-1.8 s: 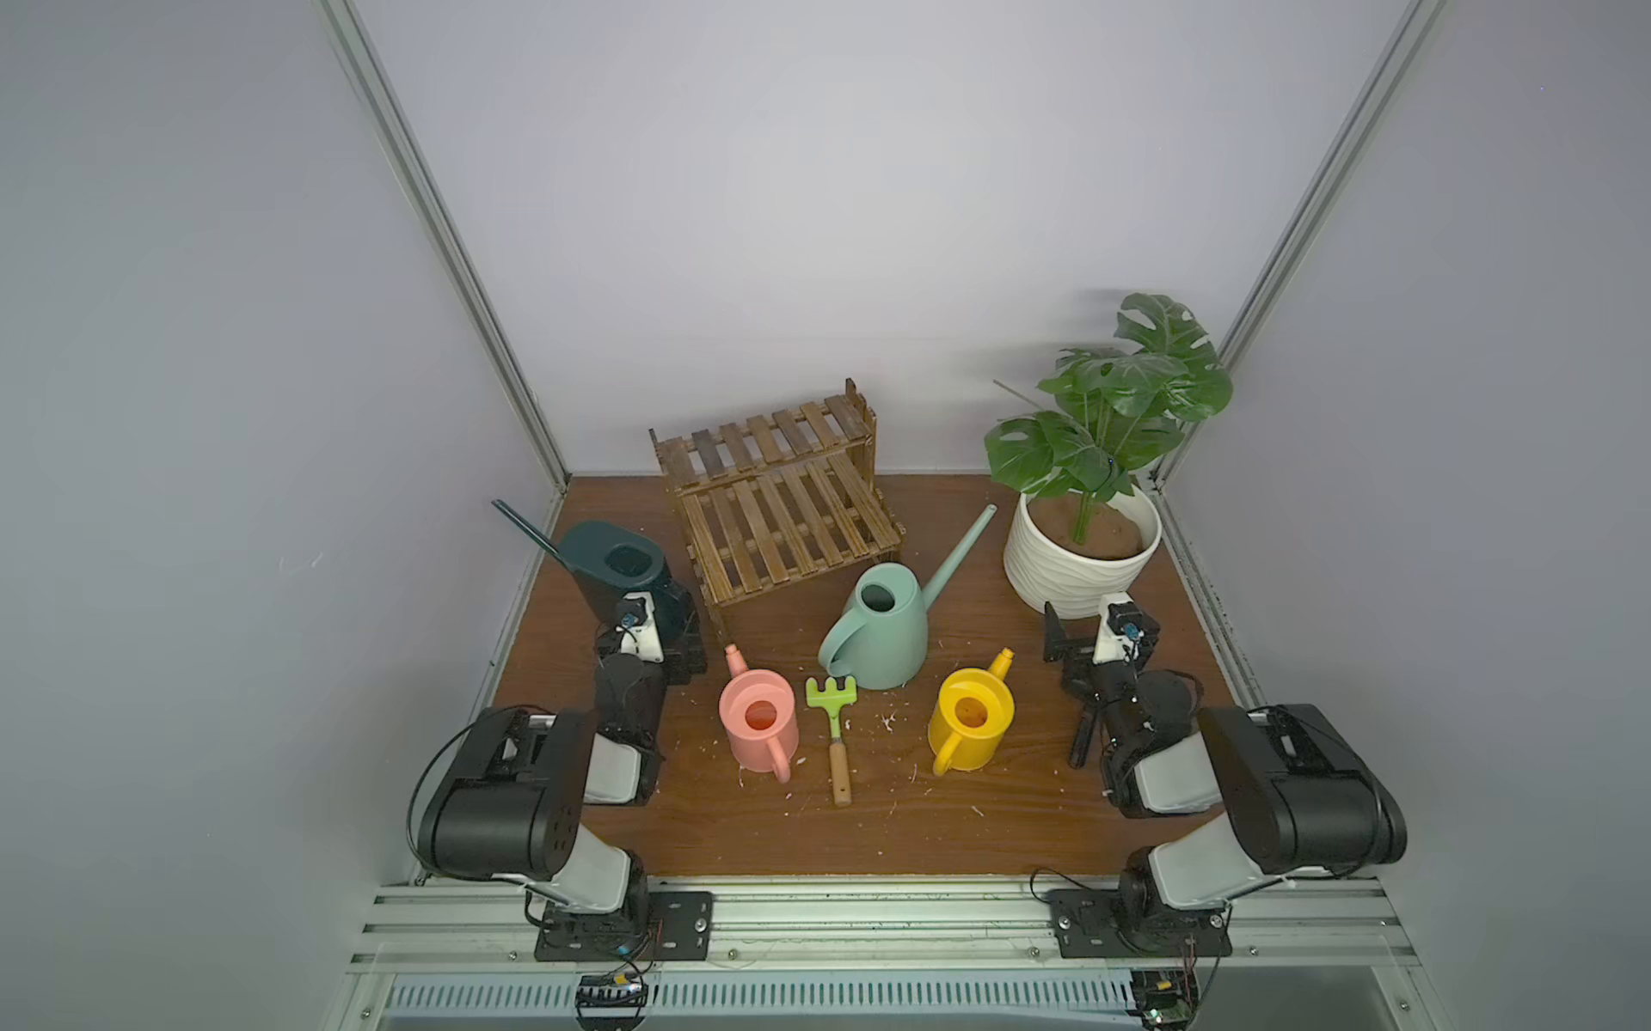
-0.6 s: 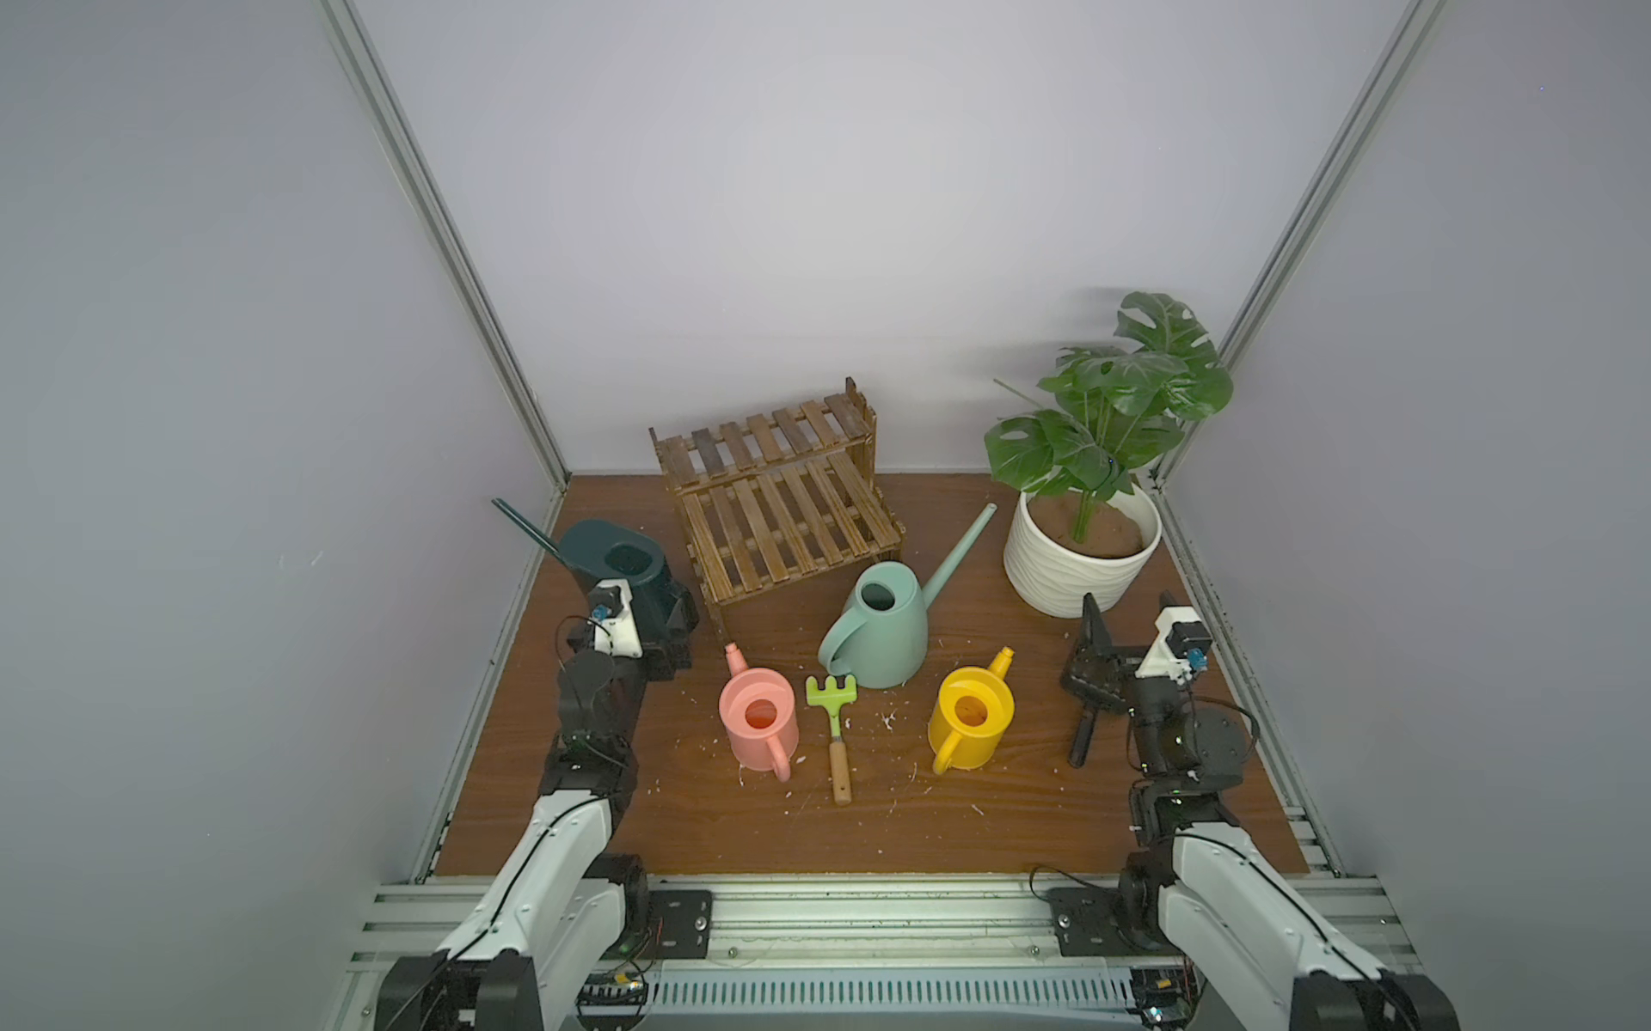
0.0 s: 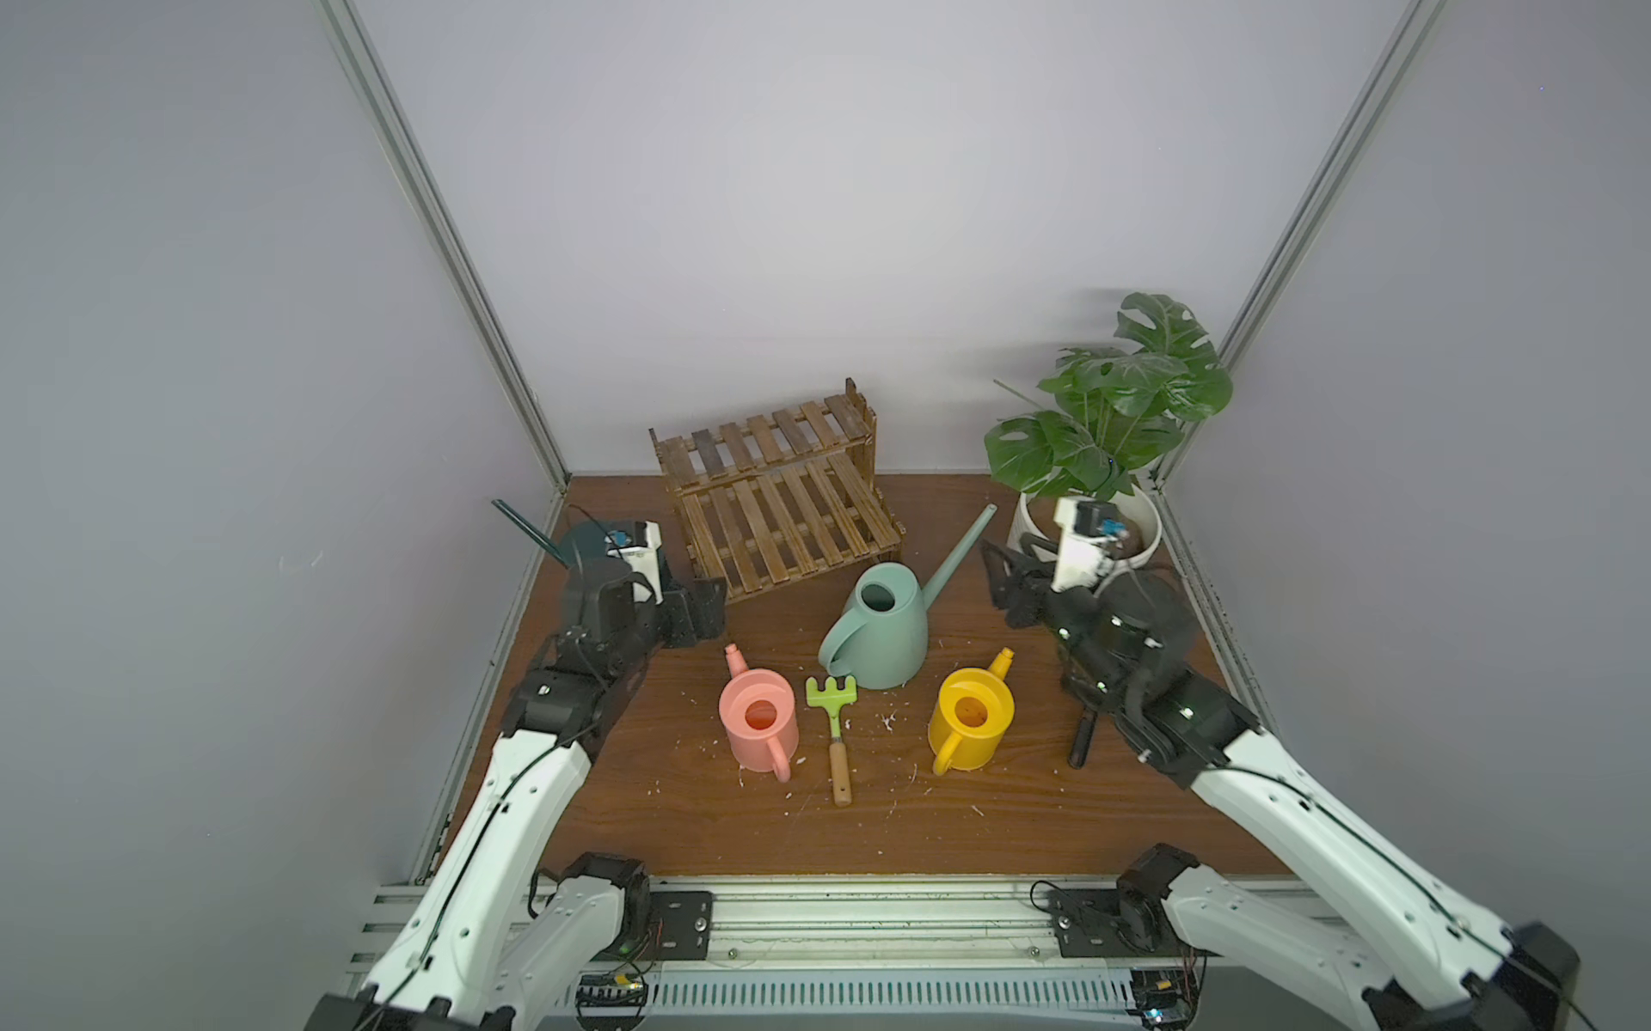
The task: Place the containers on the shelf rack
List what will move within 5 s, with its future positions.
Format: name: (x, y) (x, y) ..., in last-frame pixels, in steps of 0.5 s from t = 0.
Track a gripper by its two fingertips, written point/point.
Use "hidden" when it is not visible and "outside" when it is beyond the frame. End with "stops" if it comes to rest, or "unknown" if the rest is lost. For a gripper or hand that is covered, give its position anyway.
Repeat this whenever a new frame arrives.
wooden shelf rack: (779, 503) (779, 503) (779, 503) (783, 498) (791, 494) (810, 490) (825, 490) stops
robot's left gripper: (661, 589)/(724, 584) (692, 566)/(749, 556) (703, 577)/(750, 570) (704, 577)/(747, 571) (714, 568)/(745, 565) (735, 555)/(759, 555) (738, 546)/(768, 547) (709, 544)/(757, 545) (660, 630)/(715, 618) (657, 613)/(704, 588) (642, 616)/(681, 593)
robot's right gripper: (983, 543)/(1017, 540) (837, 519)/(875, 510) (856, 518)/(885, 511) (872, 521)/(903, 513) (887, 519)/(907, 515) (920, 537)/(935, 536) (924, 543)/(941, 542) (920, 515)/(953, 515) (895, 555)/(957, 551) (911, 547)/(974, 544) (908, 547)/(970, 544)

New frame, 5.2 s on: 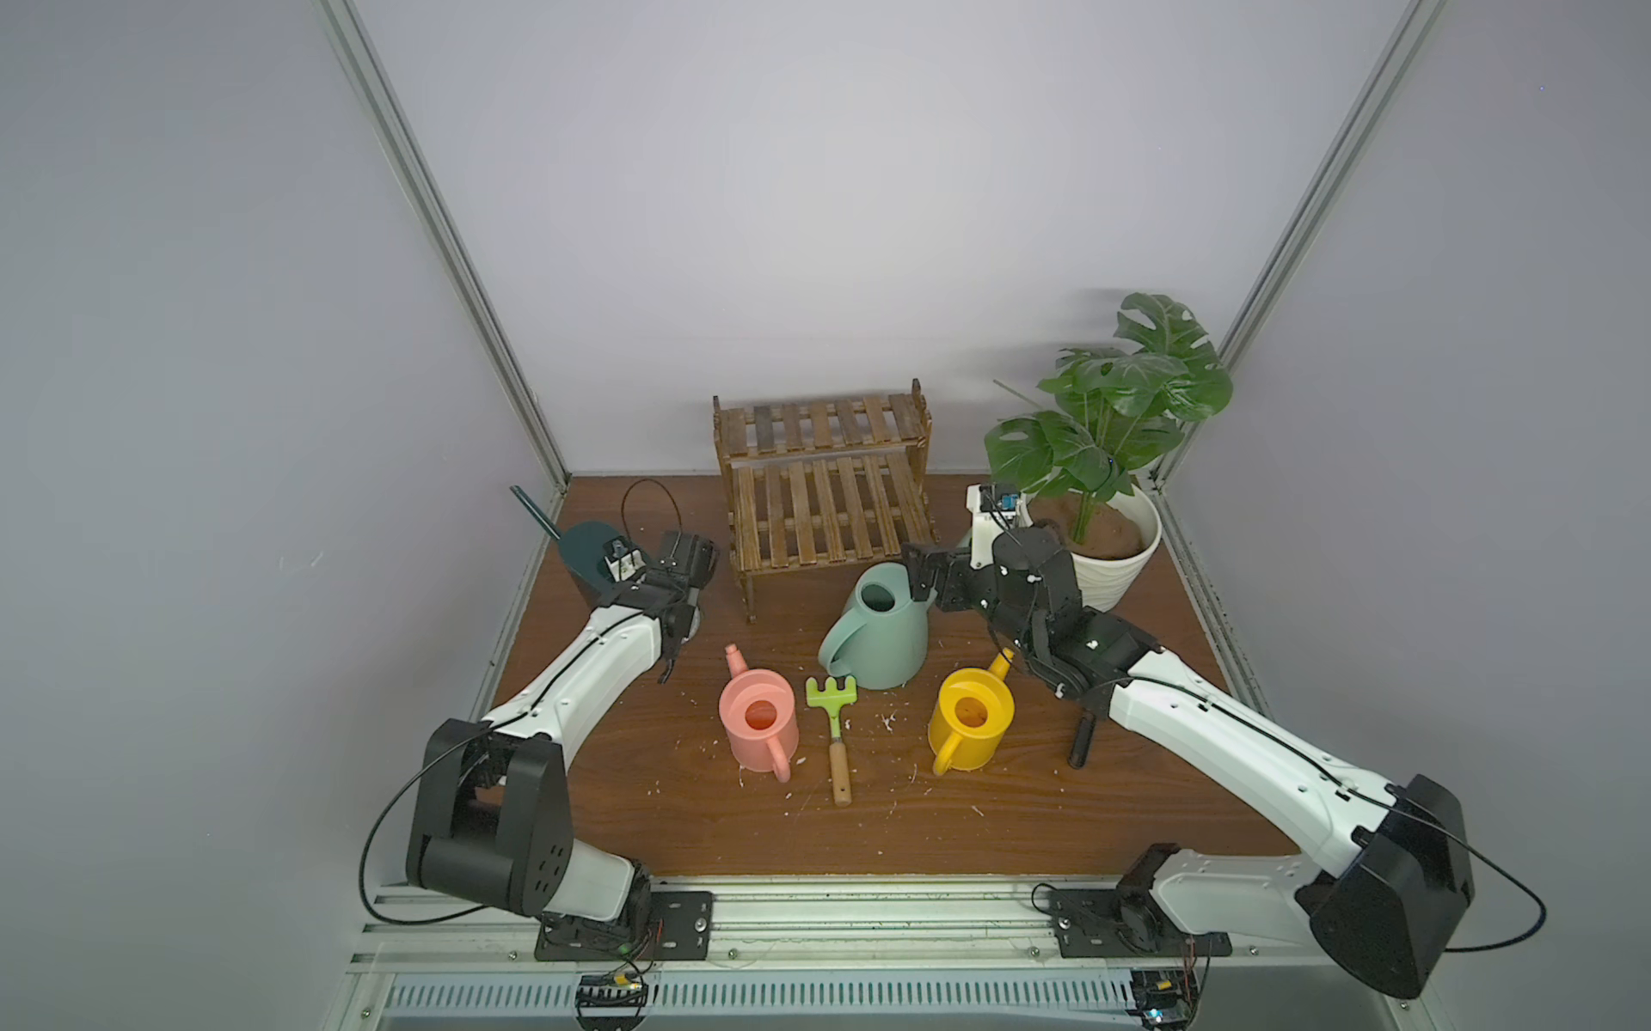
dark teal watering can: (609, 570) (602, 567) (597, 567) (599, 567) (611, 554) (622, 557) (627, 523) (635, 515) (649, 508) (631, 457) (623, 355)
wooden shelf rack: (825, 490) (825, 490) (825, 490) (825, 490) (825, 490) (825, 490) (825, 490) (825, 490) (825, 490) (813, 490) (791, 491)
robot's left gripper: (629, 629)/(667, 607) (621, 641)/(660, 624) (601, 654)/(636, 639) (611, 648)/(635, 642) (619, 635)/(633, 633) (623, 638)/(637, 636) (624, 597)/(638, 595) (628, 588)/(643, 587) (636, 584)/(650, 584) (622, 539)/(638, 539) (611, 432)/(627, 431)
robot's right gripper: (906, 547)/(968, 545) (908, 552)/(968, 551) (904, 552)/(964, 550) (902, 554)/(960, 551) (902, 557)/(957, 554) (900, 561)/(953, 559) (902, 539)/(942, 538) (913, 520)/(952, 519) (912, 524)/(940, 522) (908, 528)/(920, 527) (888, 537)/(896, 537)

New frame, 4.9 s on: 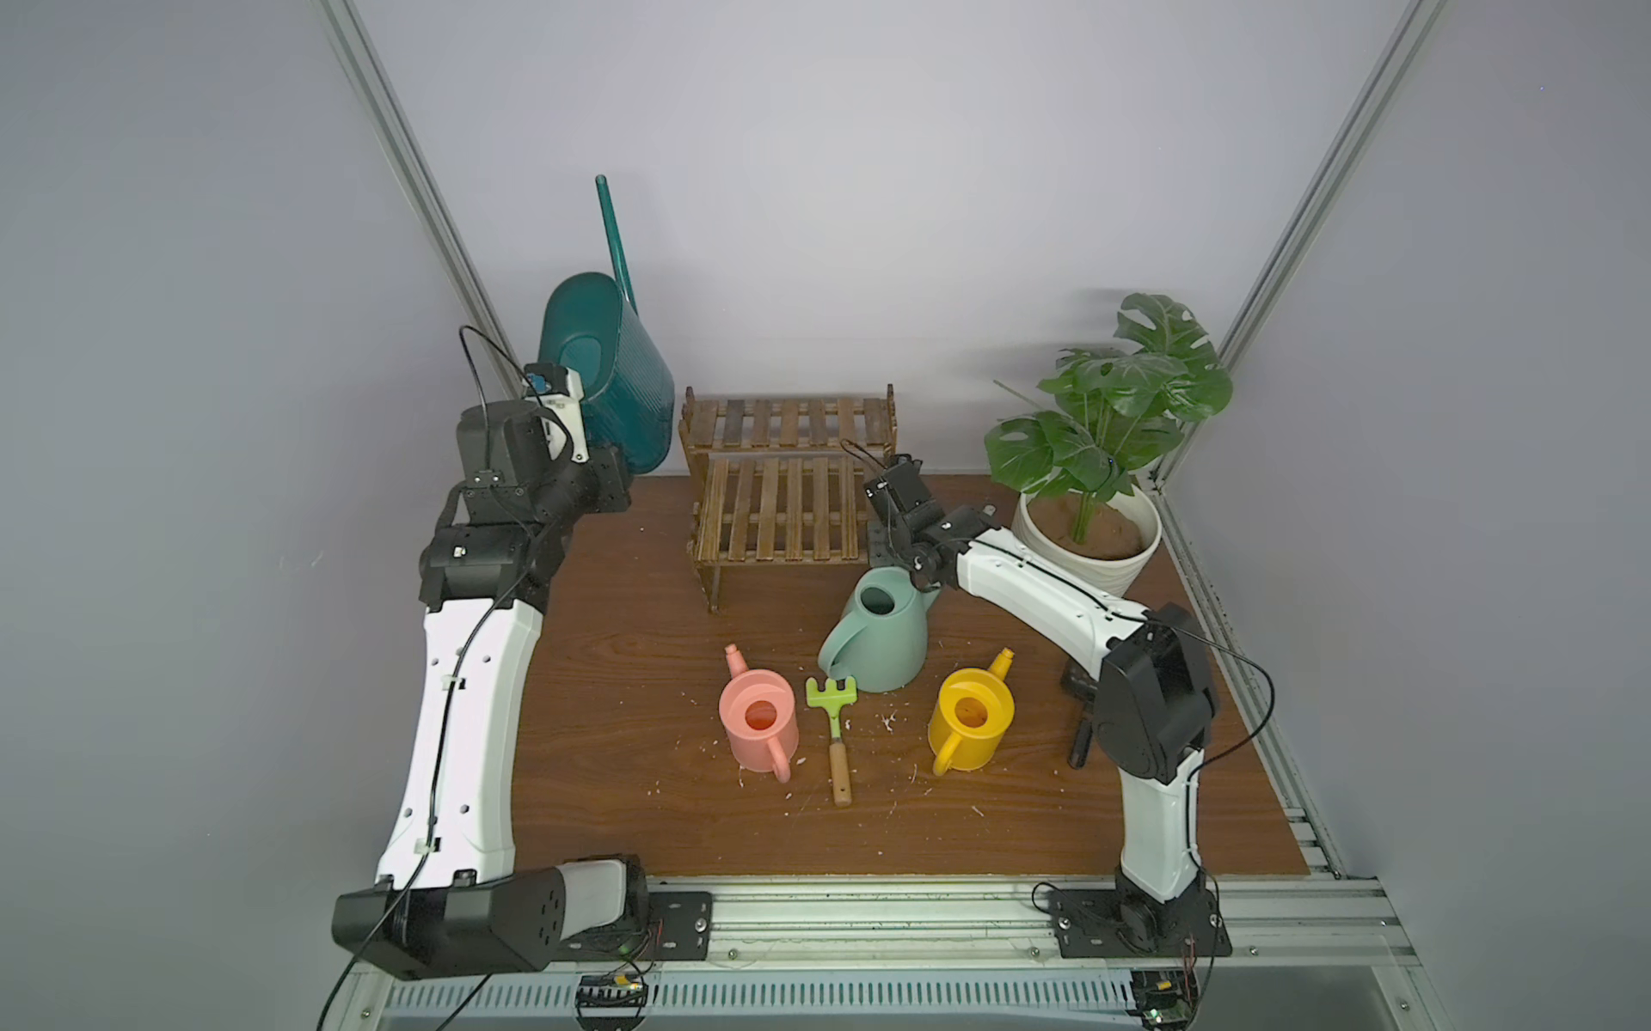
dark teal watering can: (606, 358) (691, 340) (712, 364) (716, 379) stops
robot's left gripper: (605, 450)/(621, 449) (676, 420)/(690, 421) (701, 437)/(716, 438) (701, 451)/(717, 452) (693, 452)/(709, 452) (694, 450)/(714, 451) (698, 451)/(724, 451) (683, 460)/(738, 462) (668, 506)/(733, 511) (667, 556)/(733, 561) (658, 564)/(725, 570)
robot's right gripper: (889, 537)/(897, 536) (890, 544)/(894, 544) (891, 551)/(896, 551) (889, 552)/(896, 552) (879, 552)/(898, 553) (882, 544)/(904, 545) (883, 549)/(905, 550) (887, 535)/(911, 536) (850, 617)/(897, 615) (799, 657)/(869, 661) (793, 629)/(857, 650)

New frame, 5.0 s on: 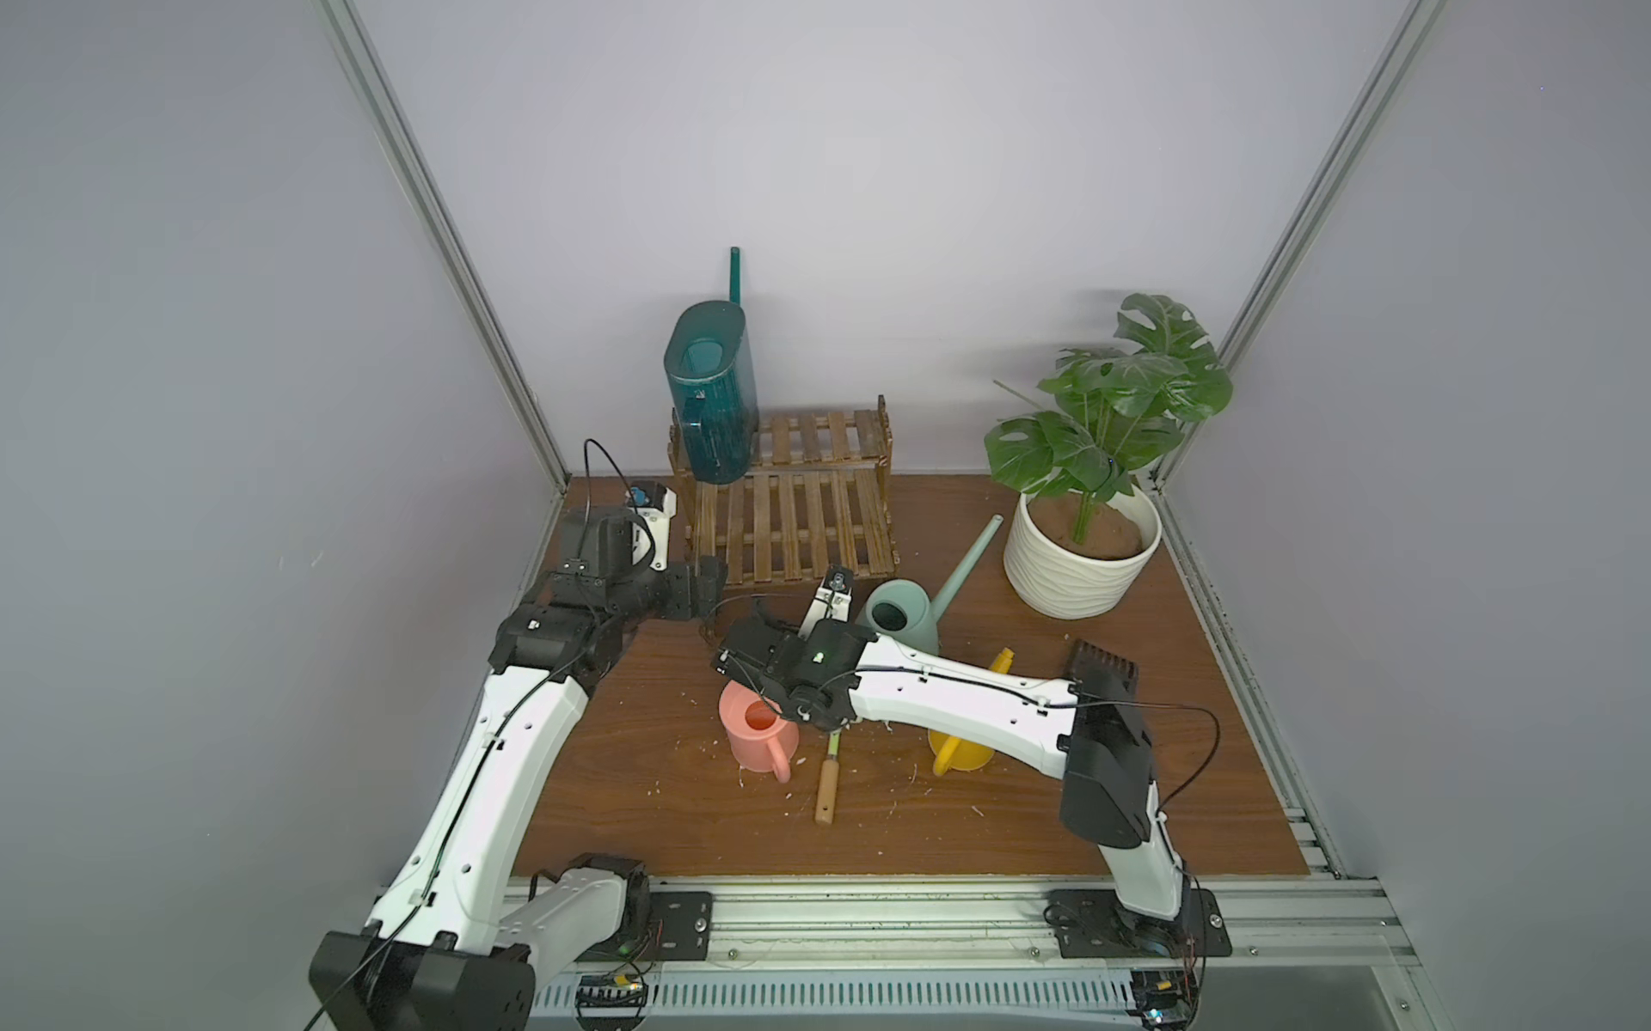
mint green watering can: (893, 634) (921, 624) (921, 624) (924, 624) (924, 619) (929, 611) (934, 616) (938, 616) (937, 608) (936, 597) (937, 564)
robot's right gripper: (793, 629)/(857, 650) (822, 629)/(882, 652) (835, 633)/(891, 657) (866, 630)/(912, 651) (882, 642)/(905, 653) (889, 640)/(903, 646) (901, 649)/(925, 659) (908, 647)/(932, 657) (916, 644)/(930, 650) (918, 639)/(933, 644) (930, 618)/(946, 624)

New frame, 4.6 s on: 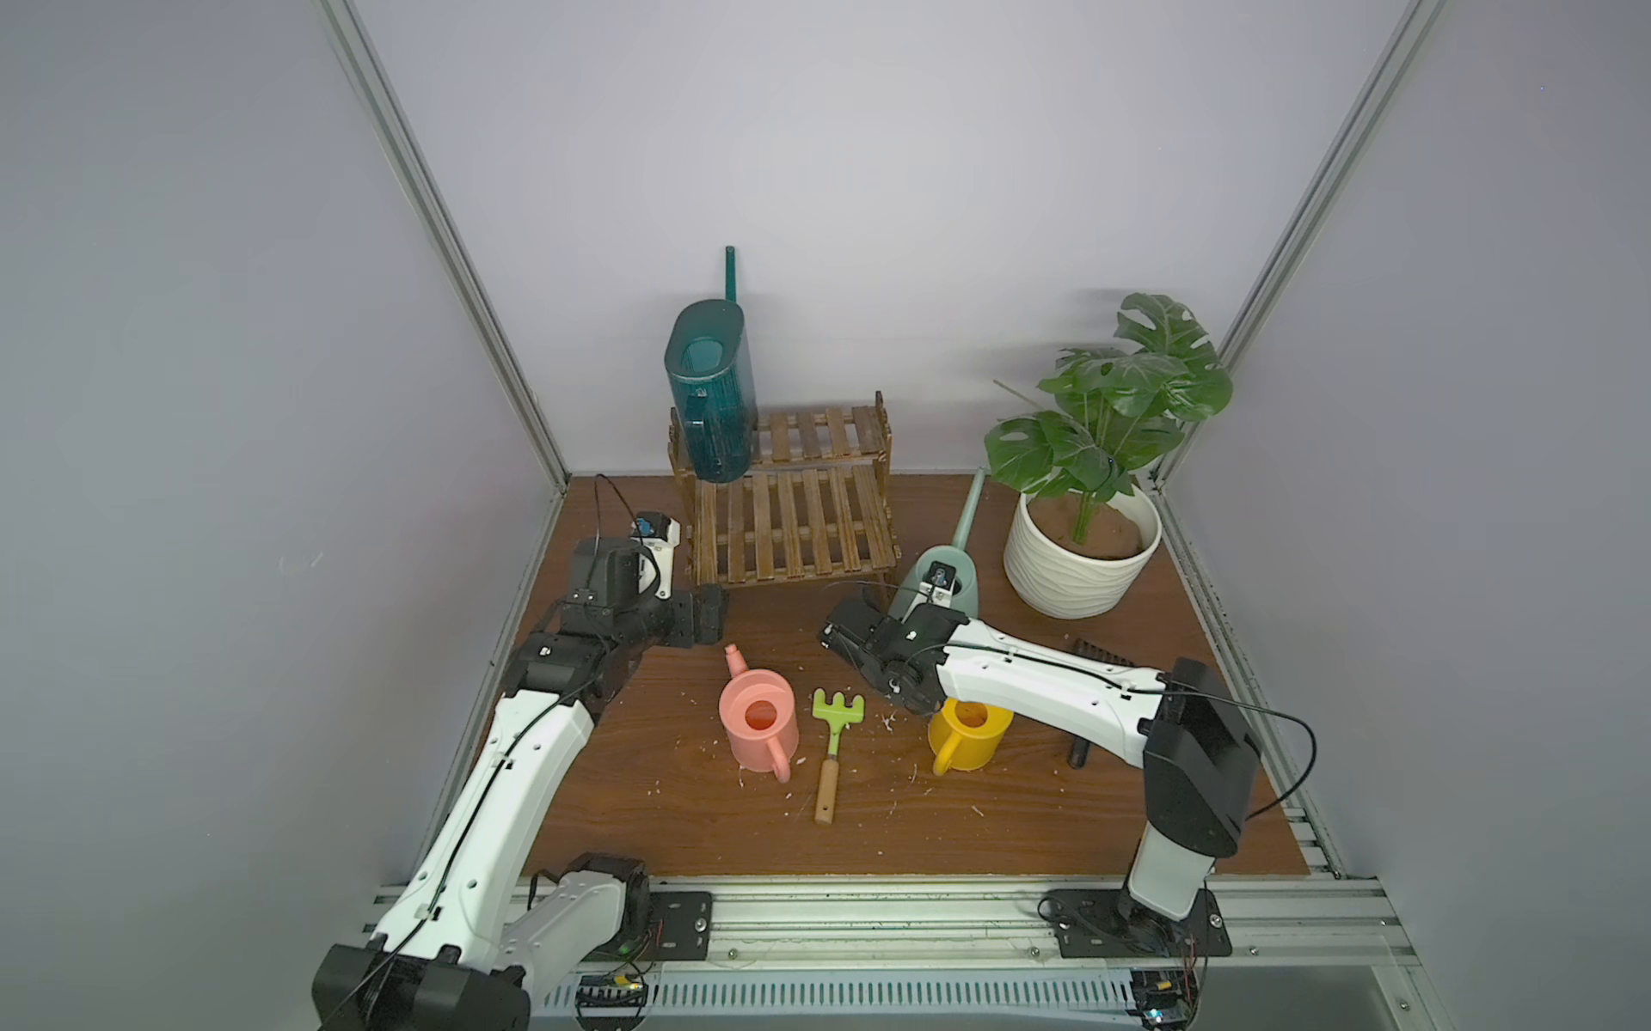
dark teal watering can: (712, 381) (712, 381) (712, 381) (712, 381) (712, 381) (716, 383) (735, 388) (751, 392) stops
wooden shelf rack: (787, 503) (787, 503) (787, 503) (787, 503) (787, 503) (790, 507) (807, 514) (821, 521) stops
mint green watering can: (936, 595) (937, 556) (938, 516) (921, 467) (875, 420) (857, 391) (857, 398) (858, 405) (864, 408) stops
robot's left gripper: (662, 591)/(727, 597) (655, 596)/(721, 597) (669, 588)/(716, 587) (681, 569)/(709, 569) (692, 576)/(701, 576) (695, 576)/(699, 576) (703, 578)/(707, 578) (720, 581)/(723, 581) stops
robot's right gripper: (920, 635)/(935, 641) (934, 612)/(950, 618) (943, 576)/(960, 580) (926, 528)/(945, 531) (874, 468)/(893, 469) (862, 445)/(881, 446) stops

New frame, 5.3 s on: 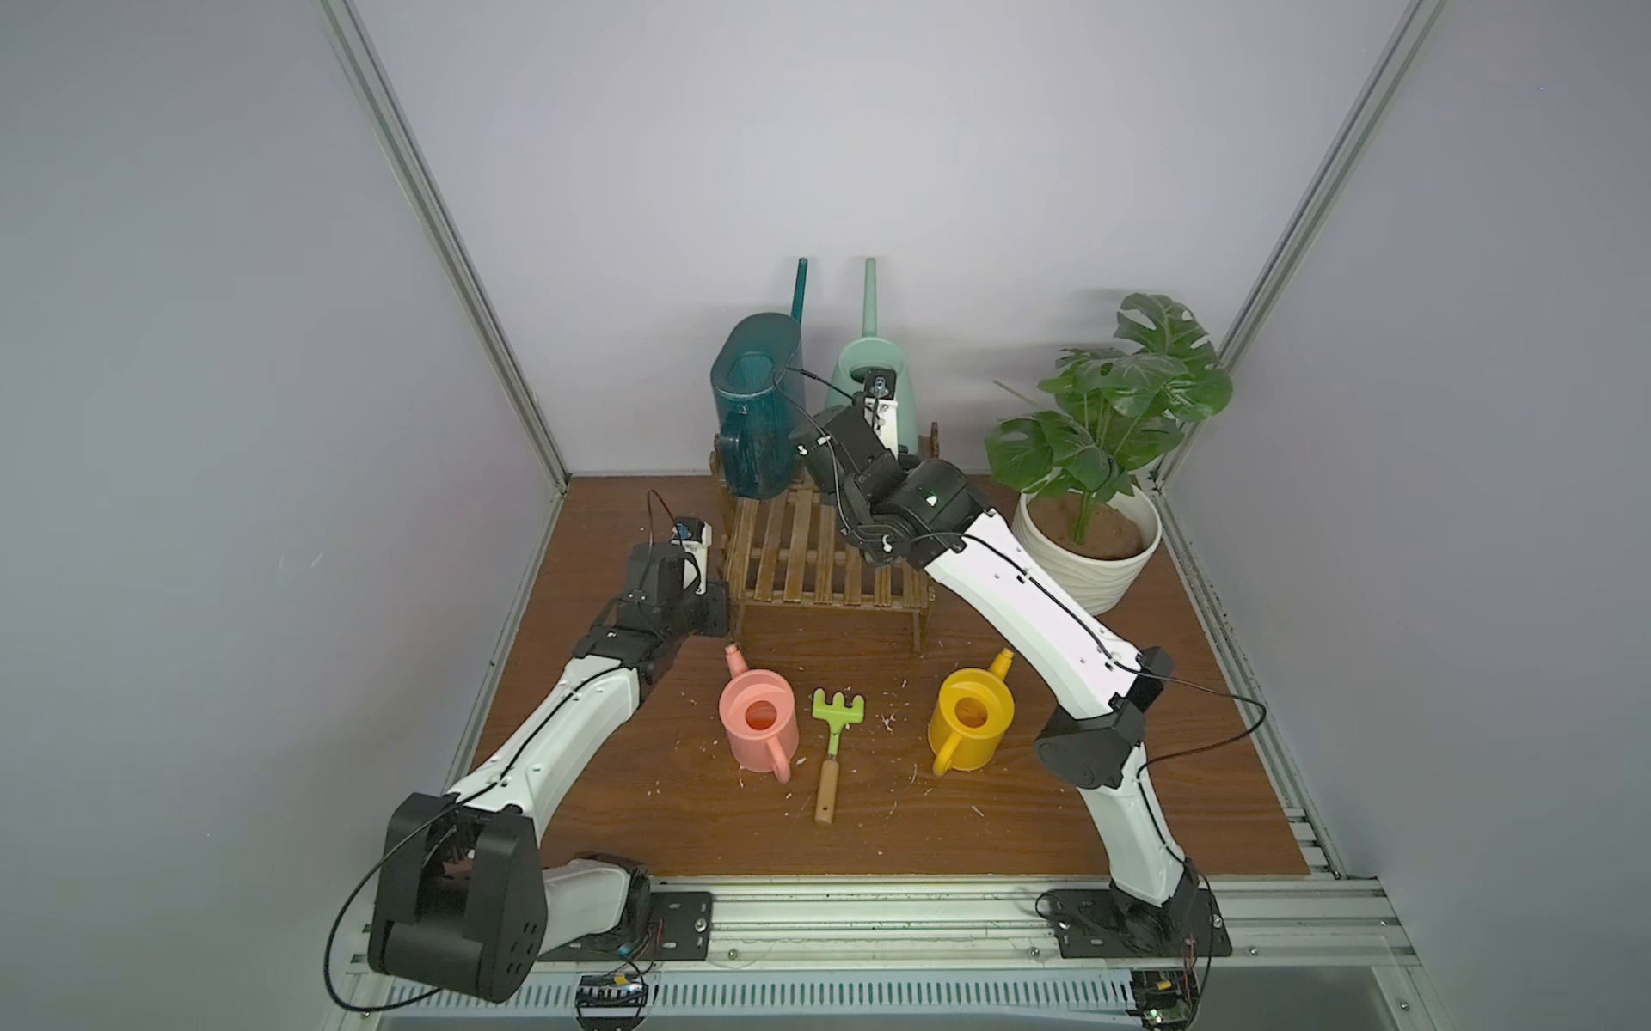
robot's left gripper: (723, 588)/(726, 589) (718, 590)/(732, 591) (716, 590)/(734, 592) (715, 590)/(735, 592) (710, 594)/(746, 600) (684, 586)/(731, 597) (684, 593)/(745, 616) (679, 601)/(739, 620) (677, 608)/(738, 622) stops
robot's right gripper: (861, 451)/(886, 454) (853, 457)/(881, 461) (866, 469)/(899, 473) (876, 475)/(911, 479) (878, 476)/(918, 483) (906, 501)/(961, 509) (905, 564)/(956, 561) (789, 744)/(841, 719) (752, 804)/(796, 779) (757, 776)/(795, 758) (757, 759)/(783, 747)

